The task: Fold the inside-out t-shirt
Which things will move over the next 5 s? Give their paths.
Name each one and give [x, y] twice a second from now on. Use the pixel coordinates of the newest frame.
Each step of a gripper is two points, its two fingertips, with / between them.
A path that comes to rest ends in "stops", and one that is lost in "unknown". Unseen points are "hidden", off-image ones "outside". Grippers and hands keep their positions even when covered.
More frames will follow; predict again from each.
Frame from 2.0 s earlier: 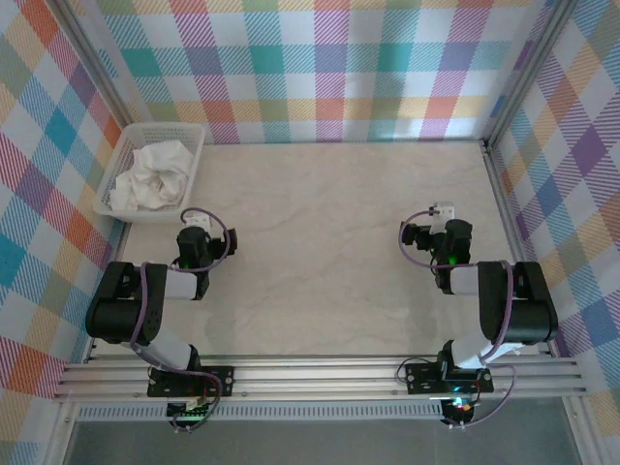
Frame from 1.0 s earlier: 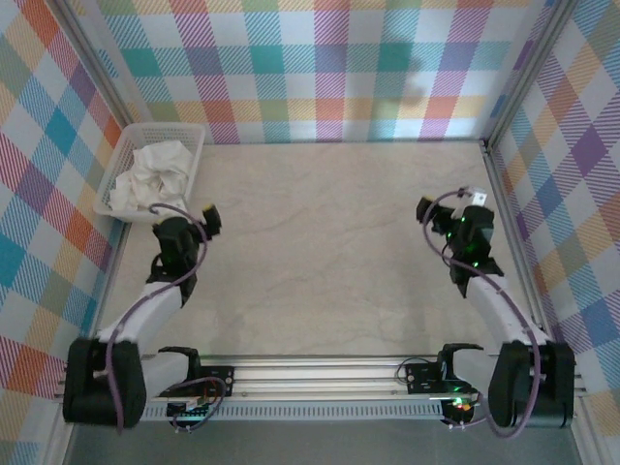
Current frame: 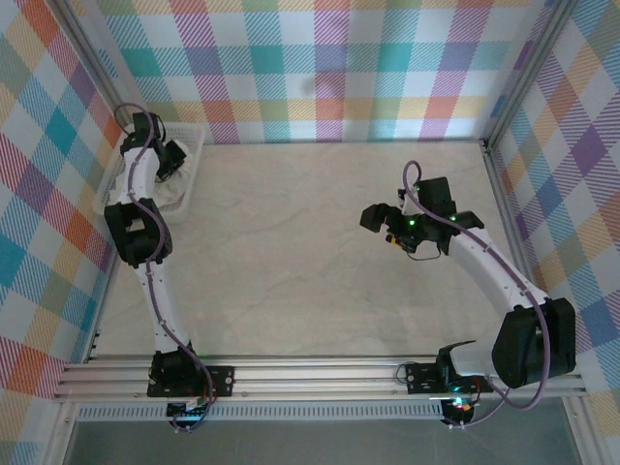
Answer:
white t-shirt: [154, 177] [238, 89] [326, 236] [344, 265] [344, 265] [346, 264] [322, 260] [322, 260] [322, 243] [310, 219] [308, 241]
robot's left gripper: [178, 163]/[179, 163] [229, 76]/[230, 76] [238, 212]/[264, 206] [265, 279]/[290, 274] [262, 283]/[273, 278] [274, 275]/[274, 275] [229, 268]/[241, 261] [224, 291]/[244, 280] [240, 274]/[240, 274] [204, 173]/[205, 173] [222, 280]/[223, 279]
robot's right gripper: [361, 223]/[385, 238] [371, 209]/[396, 222] [378, 219]/[405, 231] [372, 261]/[401, 272] [366, 255]/[376, 260] [381, 248]/[381, 248] [424, 275]/[431, 281] [338, 203]/[357, 202] [324, 210]/[324, 210] [410, 131]/[410, 131] [380, 267]/[393, 272]

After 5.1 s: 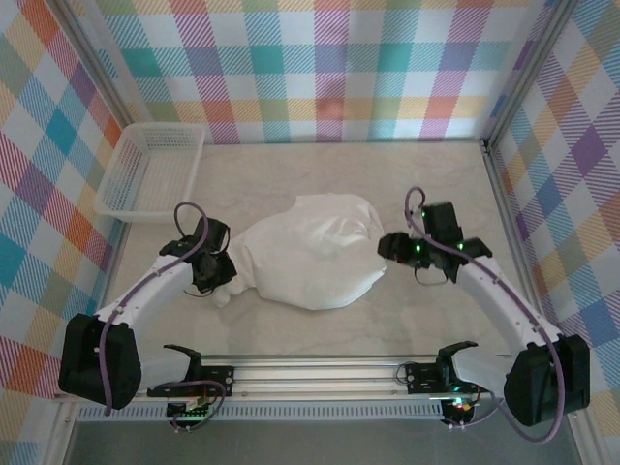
white t-shirt: [310, 252] [309, 252] [309, 251] [304, 180] [319, 174] [340, 203] [335, 208] stops
robot's left gripper: [221, 278]/[223, 277] [223, 274]/[231, 270] [230, 277]/[230, 277] [179, 174]/[180, 174] [130, 106]/[131, 105] [227, 111]/[227, 111] [233, 131]/[257, 127] [291, 246]/[306, 272] [295, 260]/[305, 290] [293, 260]/[304, 291] [323, 257]/[338, 290]
robot's right gripper: [380, 248]/[393, 252] [362, 216]/[384, 220] [361, 206]/[361, 206] [424, 129]/[425, 129] [529, 98]/[530, 98] [457, 81]/[457, 81] [405, 107]/[425, 114] [376, 277]/[393, 285] [394, 284]/[412, 299] [395, 280]/[405, 289] [402, 266]/[402, 266]

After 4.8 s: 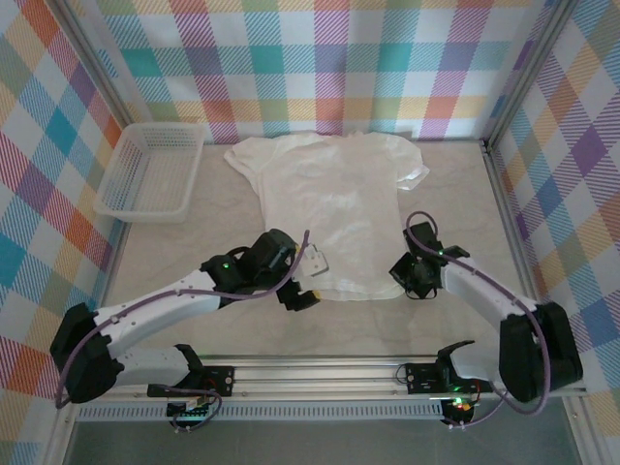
white t-shirt: [332, 208] [332, 208] [331, 207] [332, 209] [333, 211] [333, 213] [329, 213] [335, 208] [341, 210] [351, 197] [360, 192]
robot's left gripper: [304, 258]/[316, 292] [348, 251]/[364, 282] [352, 246]/[365, 278] [335, 236]/[348, 264] [313, 227]/[314, 228] [321, 220]/[322, 220] [324, 206]/[325, 206] [338, 198]/[339, 198] [366, 162]/[367, 162] [385, 137]/[385, 137] [381, 133]/[382, 133]
robot's right gripper: [400, 280]/[401, 280] [403, 262]/[403, 263] [403, 259]/[403, 259] [407, 258]/[408, 258] [407, 254]/[413, 260] [345, 248]/[355, 243] [317, 252]/[317, 252] [372, 197]/[372, 197] [336, 196]/[337, 196] [323, 208]/[323, 208] [318, 206]/[318, 206]

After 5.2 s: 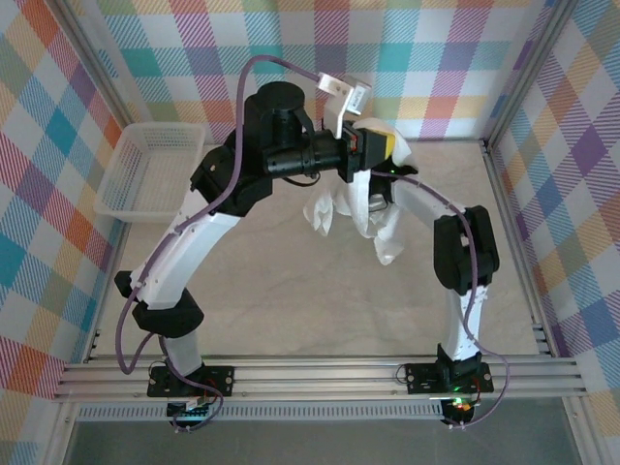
white t-shirt: [363, 190] [360, 197] [357, 200] [353, 203] [349, 243] [342, 256] [344, 264] [345, 272] [345, 273] [344, 264] [344, 258]
robot's left gripper: [393, 140]/[394, 141] [379, 143]/[380, 143] [362, 130]/[363, 131] [270, 180]/[271, 180] [266, 214]/[292, 207] [313, 234]/[335, 228] [317, 197]/[317, 197] [334, 249]/[357, 254] [328, 223]/[349, 221] [334, 195]/[334, 195] [312, 179]/[312, 179]
robot's right gripper: [326, 193]/[326, 193] [355, 238]/[379, 237] [361, 248]/[364, 248] [352, 203]/[352, 202] [360, 177]/[360, 177] [348, 191]/[348, 191] [370, 266]/[371, 266] [389, 289]/[407, 296] [363, 252]/[385, 259] [382, 228]/[383, 228] [404, 270]/[410, 271]

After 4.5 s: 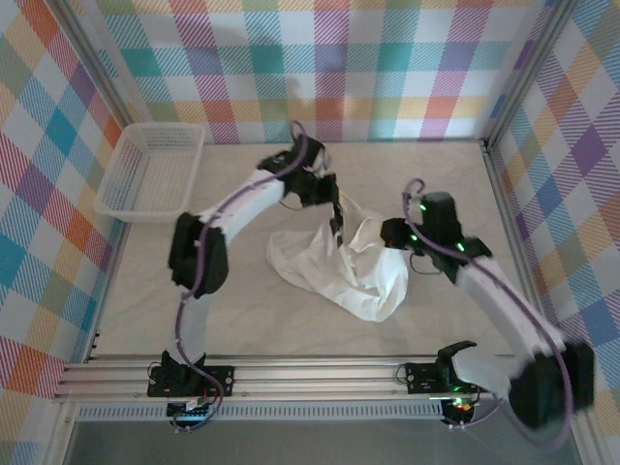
white t-shirt: [344, 264] [344, 258] [344, 252] [340, 242] [329, 223] [318, 234] [320, 246] [318, 245] [316, 245] stops
robot's left gripper: [335, 198]/[335, 198] [312, 178]/[312, 178] [321, 186]/[321, 186] [303, 181]/[303, 181] [293, 142]/[294, 142] [272, 183]/[294, 181] [314, 242]/[337, 250] [329, 262]/[329, 262] [345, 211]/[345, 211] [350, 189]/[351, 189] [315, 184]/[322, 182]
robot's right gripper: [381, 229]/[382, 229] [404, 270]/[410, 271] [354, 244]/[371, 246] [358, 247]/[358, 247] [380, 196]/[380, 196] [367, 197]/[368, 198] [363, 202]/[363, 203] [367, 199]/[367, 199] [380, 192]/[393, 200] [335, 227]/[354, 220] [322, 211]/[322, 211]

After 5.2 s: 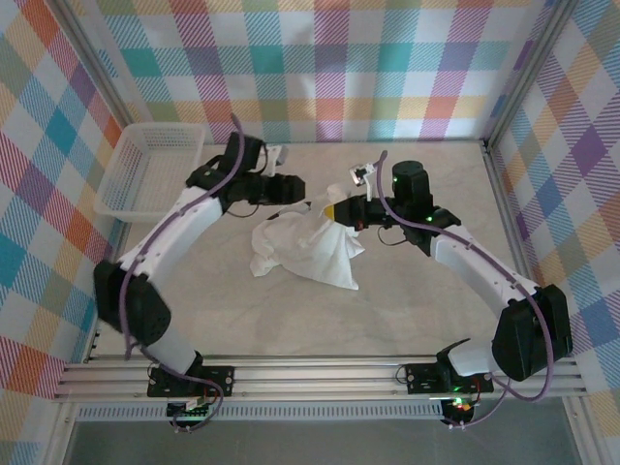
white t-shirt: [311, 242] [312, 247] [316, 258] [318, 258] [318, 258] [319, 258] [319, 258] [318, 258] [318, 258] [319, 258] [325, 258]
robot's left gripper: [289, 194]/[305, 193] [301, 228]/[321, 232] [313, 206]/[313, 206] [323, 256]/[341, 259] [322, 271]/[327, 271] [336, 235]/[336, 235] [340, 238]/[340, 238] [315, 220]/[328, 219] [329, 247]/[347, 260] [342, 250]/[342, 250] [359, 231]/[359, 231]
robot's right gripper: [326, 212]/[326, 212] [323, 219]/[324, 219] [354, 266]/[362, 266] [367, 258]/[373, 258] [368, 263]/[375, 263] [379, 275]/[398, 278] [351, 253]/[361, 250] [353, 235]/[353, 235] [356, 239]/[356, 239] [362, 235]/[362, 235] [379, 224]/[386, 228]

